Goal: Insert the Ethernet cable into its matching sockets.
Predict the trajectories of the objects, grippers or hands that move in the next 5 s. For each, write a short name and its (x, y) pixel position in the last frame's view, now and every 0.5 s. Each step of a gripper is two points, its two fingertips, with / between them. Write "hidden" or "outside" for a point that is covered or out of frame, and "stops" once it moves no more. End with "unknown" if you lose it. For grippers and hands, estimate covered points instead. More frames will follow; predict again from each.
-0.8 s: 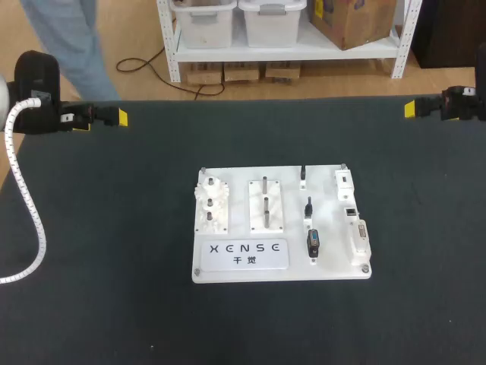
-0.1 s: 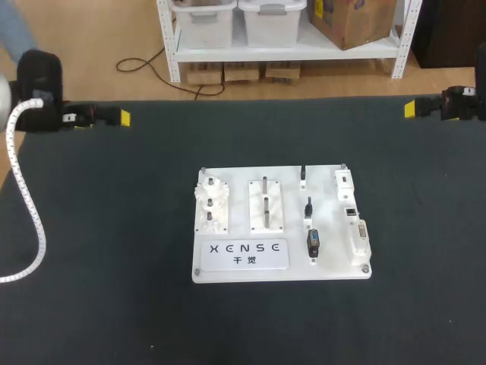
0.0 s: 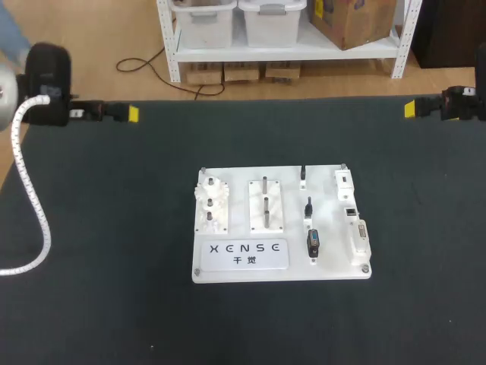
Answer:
robot's left gripper: (102, 123)/(136, 124) (163, 112)/(188, 130) (197, 140)/(201, 173) (210, 170)/(200, 209) (217, 183)/(214, 219) (219, 188)/(220, 223) stops
robot's right gripper: (405, 120)/(439, 123) (405, 120)/(439, 123) (405, 120)/(439, 123) (405, 120)/(439, 123) (405, 120)/(439, 122) (405, 120)/(439, 122) (405, 120)/(438, 123) (356, 142)/(394, 144) (309, 179)/(354, 175) (291, 206)/(338, 199) (293, 217)/(331, 212)

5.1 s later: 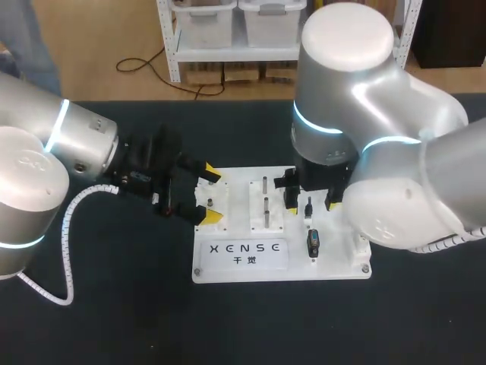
black Ethernet cable plug: (308, 209) (313, 201) (317, 194) (340, 194) (350, 198) (352, 202) (354, 202) (355, 202) stops
robot's right gripper: (296, 217)/(327, 213) (306, 216)/(312, 215) (313, 201)/(320, 201) (336, 202)/(343, 201) (345, 206)/(352, 205) (347, 209)/(354, 208) (348, 208)/(355, 208) (350, 210)/(357, 209) stops

